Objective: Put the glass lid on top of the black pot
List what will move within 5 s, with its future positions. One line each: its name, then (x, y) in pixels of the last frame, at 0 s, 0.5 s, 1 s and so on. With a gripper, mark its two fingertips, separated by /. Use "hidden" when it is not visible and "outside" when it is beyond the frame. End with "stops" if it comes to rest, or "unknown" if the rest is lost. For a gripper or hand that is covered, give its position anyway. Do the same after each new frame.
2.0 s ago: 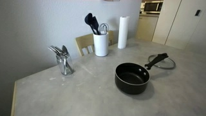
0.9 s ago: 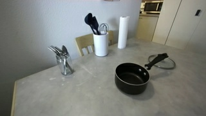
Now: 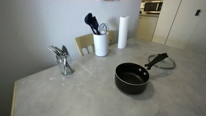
gripper: outside outside (197, 25)/(205, 30) (189, 41)/(193, 45) (179, 42)/(181, 47) (166, 50)/(166, 55) (164, 51)/(165, 56) (165, 53)/(167, 59) (164, 57)/(166, 62) (164, 58)/(164, 61) (164, 56)/(164, 58)

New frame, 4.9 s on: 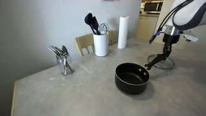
glass lid: (161, 61) (162, 50) (159, 41) (152, 37) (145, 43) (144, 51) (143, 53) (140, 62) (137, 70) (135, 69) (131, 70)
gripper: (163, 57)/(164, 60) (165, 46)/(165, 48) (162, 36)/(162, 39) (154, 32)/(154, 35) (146, 36)/(147, 40) (144, 44)/(146, 48) (143, 46)/(146, 49) (140, 55)/(143, 58) (137, 62)/(142, 65) (137, 62)/(140, 66) (131, 62)/(134, 66)

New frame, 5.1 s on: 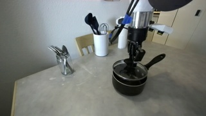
glass lid: (130, 70) (130, 70) (133, 70) (134, 68) (133, 65) (133, 65) (132, 65) (129, 71) (127, 72) (124, 70) (124, 70)
gripper: (131, 62)/(133, 66) (131, 62)/(133, 67) (136, 64)/(138, 68) (136, 60)/(138, 64) (133, 57)/(135, 61) (133, 57)/(136, 61) (133, 58)/(136, 61) (129, 62)/(132, 67) (127, 64)/(130, 69) (125, 61)/(127, 66) (126, 61)/(127, 66)

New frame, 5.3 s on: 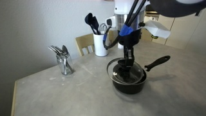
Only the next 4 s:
glass lid: (125, 71) (126, 73) (127, 74) (128, 74) (130, 72) (132, 73) (132, 75) stops
gripper: (127, 63)/(128, 68) (129, 63)/(130, 69) (130, 64)/(131, 70) (130, 66)/(132, 72) (133, 63)/(135, 68) (133, 64)/(135, 69) (133, 66)/(136, 71) (132, 67)/(133, 72) (140, 58)/(142, 69)

